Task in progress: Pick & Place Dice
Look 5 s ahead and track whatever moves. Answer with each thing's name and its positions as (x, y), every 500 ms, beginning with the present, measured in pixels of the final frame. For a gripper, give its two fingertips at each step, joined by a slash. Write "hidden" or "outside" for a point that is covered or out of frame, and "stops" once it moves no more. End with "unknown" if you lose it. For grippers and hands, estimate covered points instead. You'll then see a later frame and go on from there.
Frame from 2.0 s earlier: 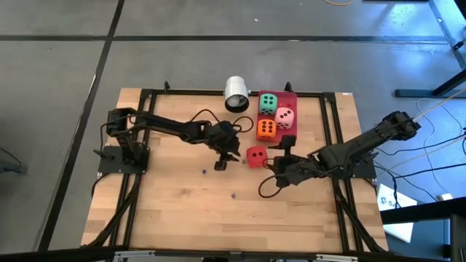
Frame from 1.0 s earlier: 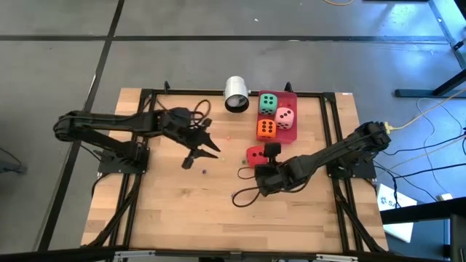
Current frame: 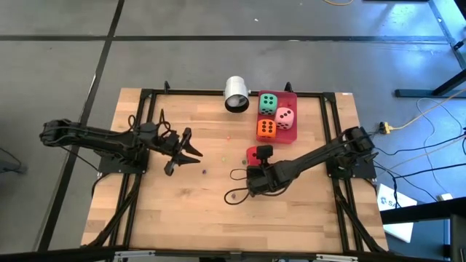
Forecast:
large red die: (256, 156) (256, 154) (256, 156) (256, 156) (256, 156) (261, 149) (267, 141) (271, 138) (276, 136) (280, 133) (285, 128)
robot's right gripper: (257, 170)/(257, 155) (257, 166)/(257, 152) (257, 165)/(258, 156) (257, 163)/(257, 157) (258, 163)/(258, 157) (261, 159)/(261, 154) (268, 147)/(268, 143) (271, 144)/(273, 140) (270, 145)/(271, 140) (285, 138)/(286, 134) (287, 132)/(289, 128)

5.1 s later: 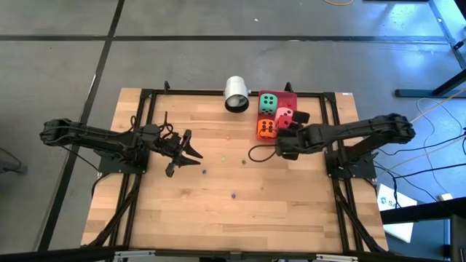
robot's right gripper: (287, 132)/(288, 128) (287, 134)/(288, 130) (288, 131)/(289, 127) (288, 129)/(289, 125) (287, 129)/(289, 124) (287, 132)/(289, 125) (285, 133)/(288, 121) (291, 137)/(292, 131) (289, 138)/(289, 138) (288, 139)/(288, 138) (288, 133)/(288, 133)

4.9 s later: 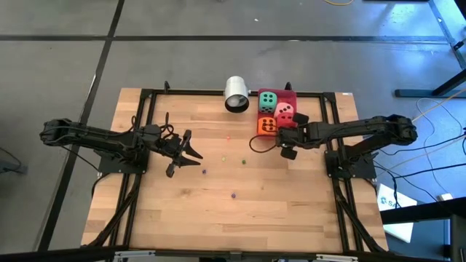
small pink die: hidden (235, 4) (245, 11) (244, 14) stops
robot's left gripper: (203, 158)/(201, 163) (203, 158)/(201, 163) (204, 156)/(202, 161) (206, 150)/(206, 155) (211, 152)/(211, 156) (213, 155)/(213, 160) (212, 166)/(211, 170) (204, 166)/(204, 170) (204, 166)/(204, 170) (204, 169)/(204, 173) (205, 171)/(205, 176)
robot's right gripper: (287, 133)/(287, 133) (285, 137)/(285, 137) (272, 130)/(272, 130) (262, 150)/(262, 150) (258, 160)/(258, 159) (259, 156)/(258, 155) (259, 164)/(258, 156) (258, 168)/(257, 154) stops

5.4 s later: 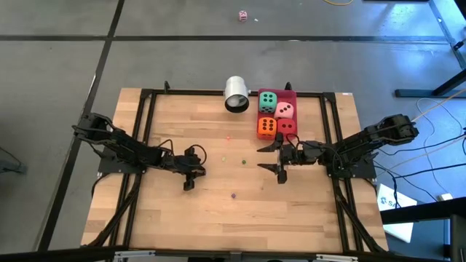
tiny blue die: (204, 172) (204, 172) (204, 172) (206, 169) (214, 157) (222, 147) (226, 147) stops
robot's left gripper: (205, 171)/(205, 176) (205, 172)/(204, 176) (204, 173)/(204, 175) (205, 173)/(205, 175) (215, 168)/(215, 169) (222, 146)/(222, 147) (225, 146)/(225, 147) stops
robot's right gripper: (257, 164)/(257, 151) (257, 164)/(257, 151) (257, 164)/(257, 151) (257, 164)/(257, 151) (254, 162)/(254, 149) (246, 153)/(248, 141) (239, 149)/(238, 139) (228, 151)/(226, 142) stops

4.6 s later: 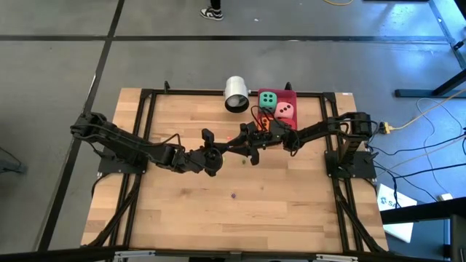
tiny blue die: (227, 147) (227, 147) (227, 147) (227, 148) (228, 150) (235, 143) (250, 134) (267, 131) (282, 130) hidden hidden
robot's left gripper: (228, 146)/(228, 147) (228, 147)/(228, 148) (228, 147)/(228, 149) (229, 147)/(229, 153) (225, 148)/(226, 155) (215, 150)/(215, 159) (207, 147)/(207, 156) (198, 146)/(198, 155) (198, 147)/(198, 156) (198, 147)/(198, 156) (198, 143)/(199, 152)
robot's right gripper: (227, 149)/(226, 145) (227, 148)/(226, 145) (227, 149)/(226, 146) (227, 150)/(227, 148) (228, 152)/(227, 150) (233, 147)/(232, 145) (249, 132)/(250, 130) (265, 131)/(265, 129) (283, 132)/(284, 130) (290, 124)/(291, 122) (293, 111)/(294, 110)

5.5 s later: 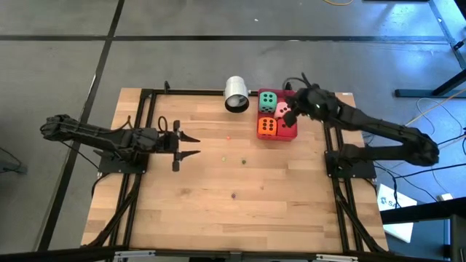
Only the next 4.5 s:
robot's right gripper: (285, 99)/(286, 97) (282, 92)/(284, 91) (284, 94)/(285, 93) (284, 98)/(285, 97) (284, 100)/(286, 99) (283, 101)/(285, 100) (283, 101)/(285, 100) (282, 101)/(286, 99) (279, 96)/(282, 93) (270, 70)/(273, 67)

